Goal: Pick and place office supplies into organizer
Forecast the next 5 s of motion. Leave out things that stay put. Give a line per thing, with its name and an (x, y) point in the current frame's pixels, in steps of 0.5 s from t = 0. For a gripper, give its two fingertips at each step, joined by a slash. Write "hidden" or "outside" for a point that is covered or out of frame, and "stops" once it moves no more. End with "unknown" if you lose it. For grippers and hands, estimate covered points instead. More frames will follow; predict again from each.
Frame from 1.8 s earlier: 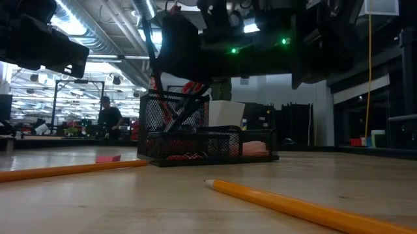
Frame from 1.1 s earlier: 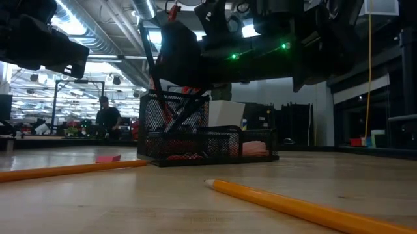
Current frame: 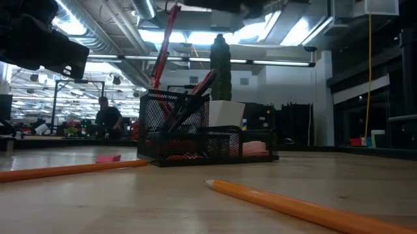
yellow pencil: (319, 214) (319, 214) (319, 214) (319, 214) (319, 214) (320, 214) (323, 213) (328, 211) (332, 209) (328, 202) (326, 200)
robot's right gripper: (177, 0)/(184, 5) outside/(217, 4) outside/(281, 14) (346, 30)/(345, 48) (287, 95)/(297, 105) (277, 179)/(289, 176) (291, 221)/(300, 209) outside/(309, 222) (291, 231)/(303, 220) (295, 222)/(297, 220) (294, 221)/(295, 219)

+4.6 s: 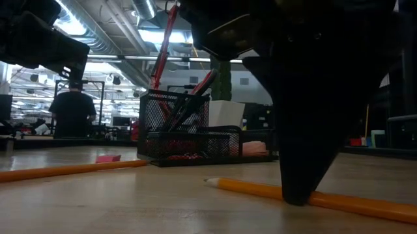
yellow pencil: (326, 200) (326, 200) (303, 132) (254, 42) (227, 16) (205, 24) (182, 33) (191, 43) (192, 33) (185, 40) (181, 40)
robot's left gripper: (87, 49)/(87, 49) (87, 49)/(87, 49) (87, 51)/(87, 51) (87, 46)/(87, 46) (87, 46)/(87, 46) (87, 46)/(87, 46) (85, 45)/(85, 45) (79, 43)/(78, 43) (72, 40)/(72, 40) (67, 38)/(67, 38) (66, 38)/(65, 38)
robot's right gripper: (294, 221)/(295, 220) (292, 219)/(294, 216) (238, 135)/(240, 135) (200, 23)/(202, 24) (188, 5)/(189, 6) outside (155, 2)/(158, 3) (176, 7)/(179, 8) outside (184, 19)/(186, 20) (180, 11)/(182, 11)

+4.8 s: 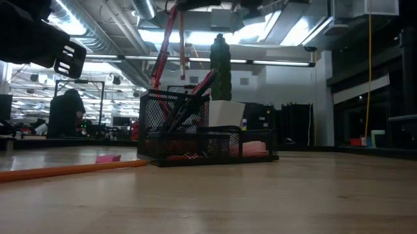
yellow pencil: (182, 38) (180, 44) (180, 71) (174, 89) (168, 101) (169, 109) stops
robot's left gripper: (66, 38)/(66, 38) (66, 38)/(65, 38) (66, 38)/(66, 38) (66, 38)/(66, 38) (66, 38)/(66, 38) (59, 35)/(58, 35) (60, 35)/(59, 34) (80, 39)/(78, 38) (100, 64)/(93, 59) (98, 94)/(94, 91) (110, 103)/(113, 102)
robot's right gripper: (181, 10)/(183, 11) (180, 20)/(182, 20) (182, 51)/(185, 51) (181, 61)/(184, 62) (162, 55)/(173, 56) outside outside outside outside outside/(248, 2) (243, 28)/(244, 29)

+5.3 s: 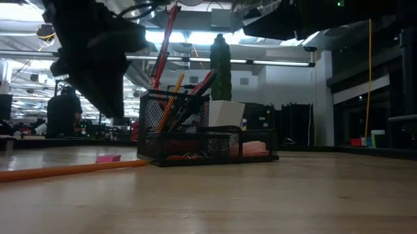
pink eraser: (108, 159) (108, 159) (108, 159) (103, 159) (100, 159) (102, 159) (98, 130) (139, 85) (177, 81) (180, 110) (180, 111)
robot's left gripper: (113, 117)/(120, 117) (111, 144)/(121, 145) (108, 155)/(118, 157) (94, 159)/(104, 161) (88, 161)/(98, 164) (94, 160)/(98, 161) (90, 133)/(94, 133) (131, 77)/(135, 73) (172, 82)/(176, 78) (174, 110)/(179, 108) (174, 112)/(179, 110)
robot's right gripper: (243, 32)/(244, 33) (244, 35)/(245, 36) (244, 37)/(245, 37) (244, 37)/(245, 38) (245, 37)/(245, 38) (245, 40)/(246, 41) (246, 43)/(247, 44) (245, 40)/(246, 42) (250, 28)/(250, 31) (252, 26)/(252, 28) (253, 30)/(253, 32)

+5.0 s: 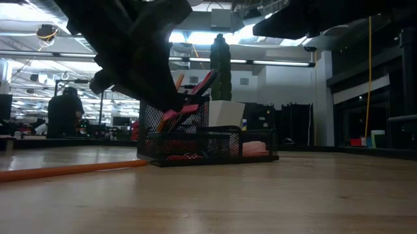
pink eraser: (180, 111) (178, 130) (179, 140) (180, 155) stops
robot's left gripper: (174, 112)/(179, 110) (171, 131)/(176, 130) (169, 131)/(179, 129) (183, 85)/(191, 76) (96, 111)/(100, 104) (91, 130)/(97, 121) (130, 75)/(140, 37) (114, 84)/(122, 76) (95, 131)/(102, 134) (83, 167)/(91, 172) (68, 182)/(74, 187)
robot's right gripper: (253, 30)/(253, 32) (255, 28)/(254, 30) (257, 25)/(256, 28) (259, 23)/(257, 26) (259, 23)/(258, 27) (259, 23)/(258, 27) (259, 24)/(258, 27) (261, 21)/(260, 25) (266, 27)/(264, 31) (266, 27)/(264, 31) (268, 34)/(265, 37)

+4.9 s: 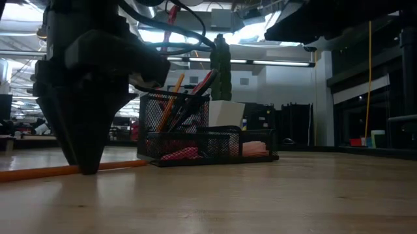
yellow pencil: (67, 170) (69, 170) (71, 170) (66, 170) (59, 135) (87, 56) (144, 17) (170, 27) (177, 30) (177, 45) (179, 52)
robot's left gripper: (68, 182)/(75, 187) (66, 185)/(68, 188) (61, 186)/(61, 189) (43, 185)/(42, 186) (59, 140)/(58, 140) (133, 36)/(133, 35) (155, 2)/(156, 1) (184, 14)/(185, 13) (181, 15)/(182, 14) (179, 28)/(180, 27) (183, 65)/(184, 65)

